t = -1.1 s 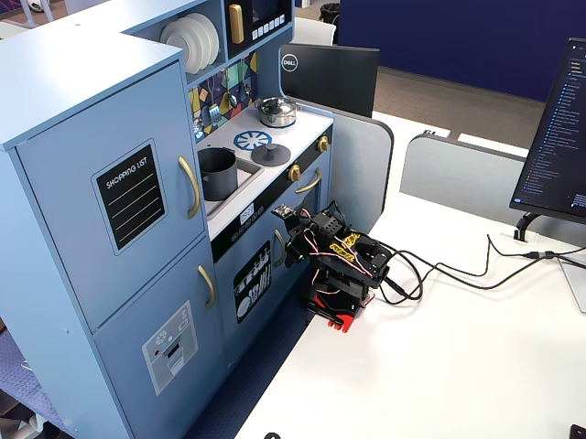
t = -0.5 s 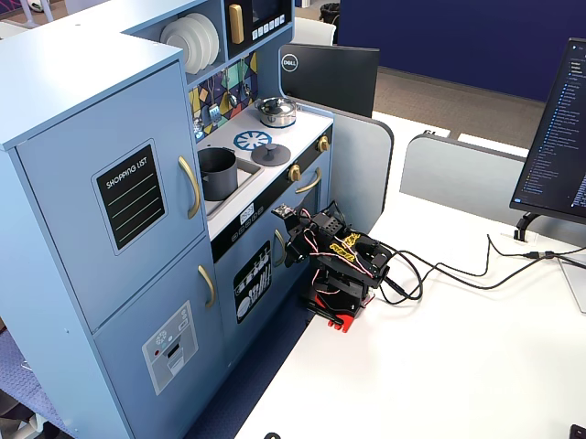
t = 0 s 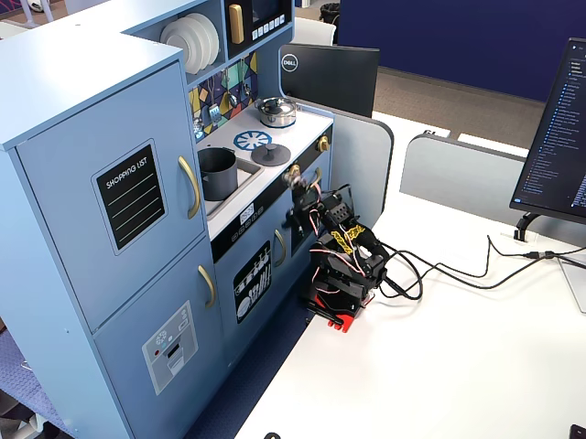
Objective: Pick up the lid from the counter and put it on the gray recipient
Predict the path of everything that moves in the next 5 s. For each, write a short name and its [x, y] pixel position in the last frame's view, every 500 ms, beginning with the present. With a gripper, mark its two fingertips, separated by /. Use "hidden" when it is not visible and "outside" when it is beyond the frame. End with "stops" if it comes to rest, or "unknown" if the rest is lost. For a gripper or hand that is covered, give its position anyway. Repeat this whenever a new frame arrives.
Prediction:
gray round lid: [271, 155] [271, 155] [271, 155] [271, 155] [271, 155] [271, 154] [270, 154] [260, 135] [239, 136] [220, 149] [216, 155]
black robot gripper: [285, 225]/[282, 227] [285, 172]/[276, 175] [285, 155]/[271, 159] [281, 151]/[267, 156] [277, 148]/[263, 152] [274, 146]/[263, 150] [271, 145]/[264, 149] [259, 128]/[253, 131] [238, 128]/[233, 132] [220, 142]/[215, 146] [215, 149]/[210, 153]

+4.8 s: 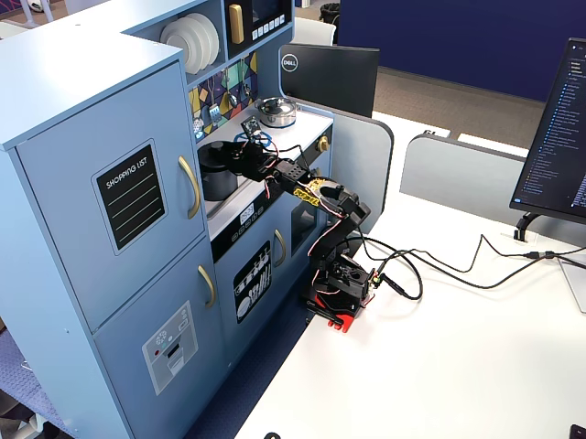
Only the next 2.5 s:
black robot gripper: [216, 148]/[211, 152] [213, 151]/[208, 155] [216, 150]/[203, 162] [250, 171]/[238, 182] [271, 230]/[266, 234] [286, 262]/[283, 264]

